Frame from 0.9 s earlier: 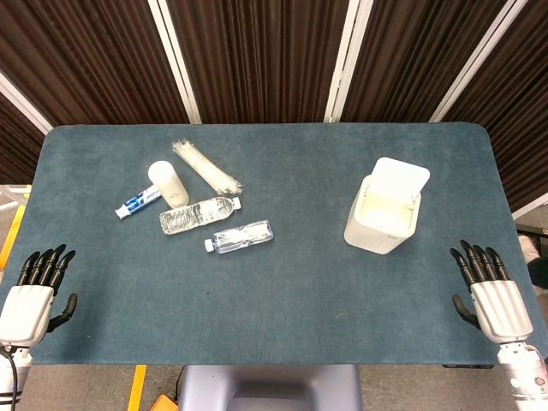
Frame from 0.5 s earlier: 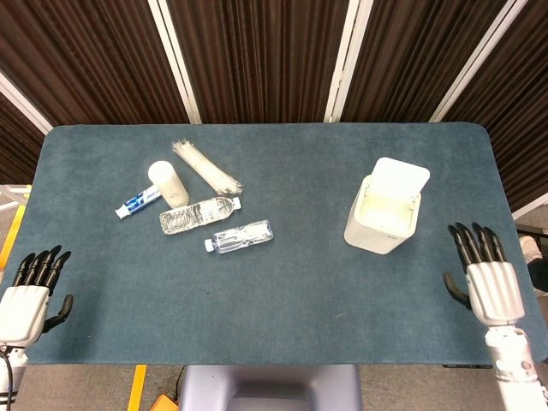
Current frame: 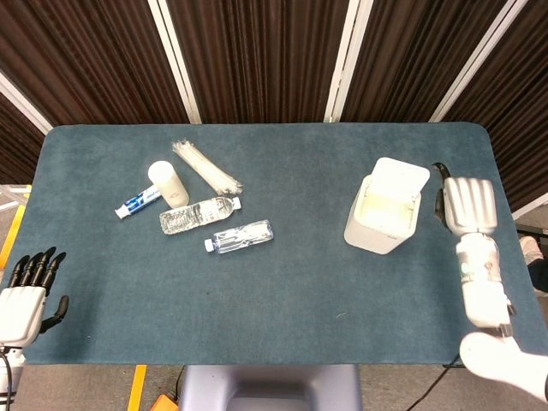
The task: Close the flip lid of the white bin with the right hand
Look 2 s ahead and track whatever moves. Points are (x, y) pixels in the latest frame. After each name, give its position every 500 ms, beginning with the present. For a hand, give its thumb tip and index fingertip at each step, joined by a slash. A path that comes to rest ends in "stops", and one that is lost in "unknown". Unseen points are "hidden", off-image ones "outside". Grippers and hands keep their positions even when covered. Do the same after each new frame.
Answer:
right hand: (439, 193)/(433, 165) (408, 176)/(402, 155) (408, 204)/(398, 183) (405, 228)/(395, 205) (402, 241)/(393, 217)

